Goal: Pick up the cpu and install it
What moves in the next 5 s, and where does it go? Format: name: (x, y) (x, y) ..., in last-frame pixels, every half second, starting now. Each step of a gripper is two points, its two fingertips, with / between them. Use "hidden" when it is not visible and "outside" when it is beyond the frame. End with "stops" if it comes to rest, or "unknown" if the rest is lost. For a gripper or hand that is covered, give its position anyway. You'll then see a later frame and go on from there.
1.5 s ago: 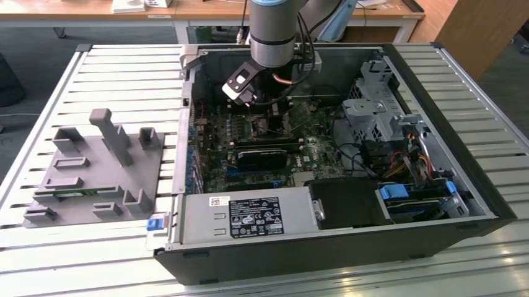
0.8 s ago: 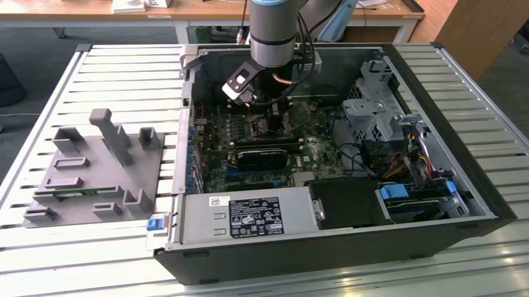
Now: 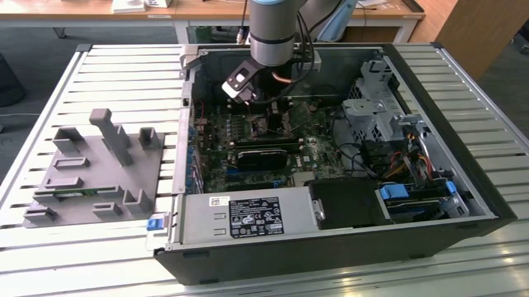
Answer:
gripper: (272, 137)/(269, 121) (271, 137)/(269, 121) (272, 136)/(269, 120) (272, 135)/(269, 119) (272, 135)/(269, 119) (272, 135)/(269, 119) (272, 134)/(269, 119) (272, 134)/(269, 118) (271, 131)/(270, 122) (271, 127)/(270, 124) (271, 125)/(271, 125)

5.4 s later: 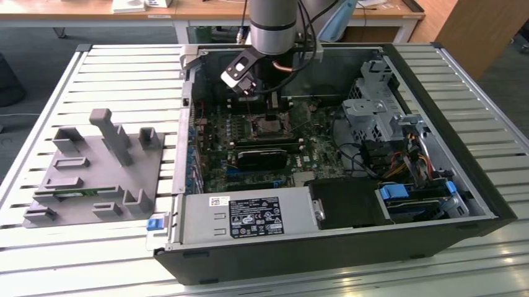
gripper: (271, 124)/(271, 124) (271, 124)/(271, 124) (271, 122)/(271, 122) (271, 118)/(271, 118) (272, 113)/(272, 113) (272, 109)/(272, 108) (273, 110)/(273, 110) (281, 110)/(281, 110) (284, 110)/(284, 110) (288, 109)/(288, 109) (292, 109)/(292, 109)

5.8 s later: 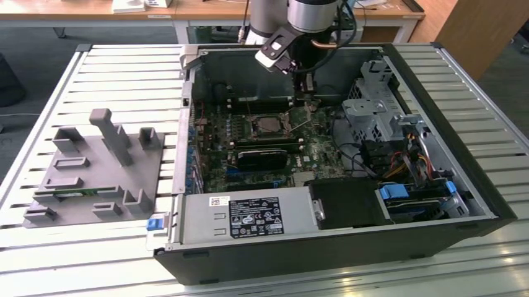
gripper: (298, 110)/(298, 110) (301, 111)/(300, 111) (303, 111)/(303, 111) (307, 111)/(307, 111) (310, 111)/(310, 111) (313, 111)/(312, 110) (315, 111)/(315, 110) (317, 112)/(317, 111) (316, 114)/(316, 113) (313, 114)/(313, 114) (309, 114)/(309, 113)

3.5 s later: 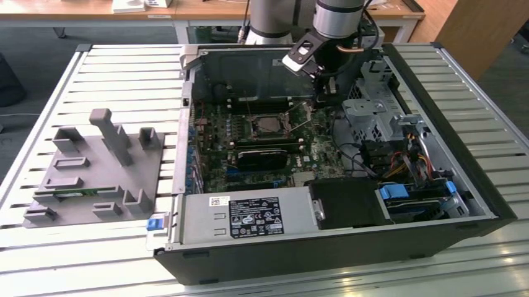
metal socket retention bracket: (297, 117) (296, 117) (295, 116) (294, 116) (293, 116) (291, 114) (289, 114) (286, 113) (284, 113) stops
gripper: (317, 112)/(317, 111) (316, 114)/(316, 113) (313, 114)/(313, 114) (309, 114)/(309, 113) (307, 113)/(307, 112) (303, 113)/(302, 112) (298, 113)/(298, 113) (294, 113)/(294, 113) (291, 113)/(291, 113) (289, 114)/(289, 114) (285, 116)/(285, 116)

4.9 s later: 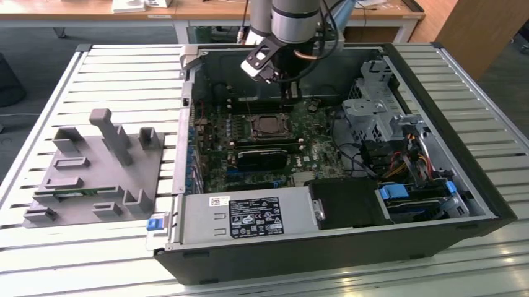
gripper: (286, 116)/(286, 115) (282, 116)/(282, 116) (280, 117)/(280, 117) (278, 117)/(278, 117) (275, 117)/(275, 117) (272, 117)/(272, 117) (272, 117)/(272, 117) (272, 117)/(272, 117) (272, 113)/(272, 113) (272, 108)/(272, 108) (273, 105)/(273, 105)

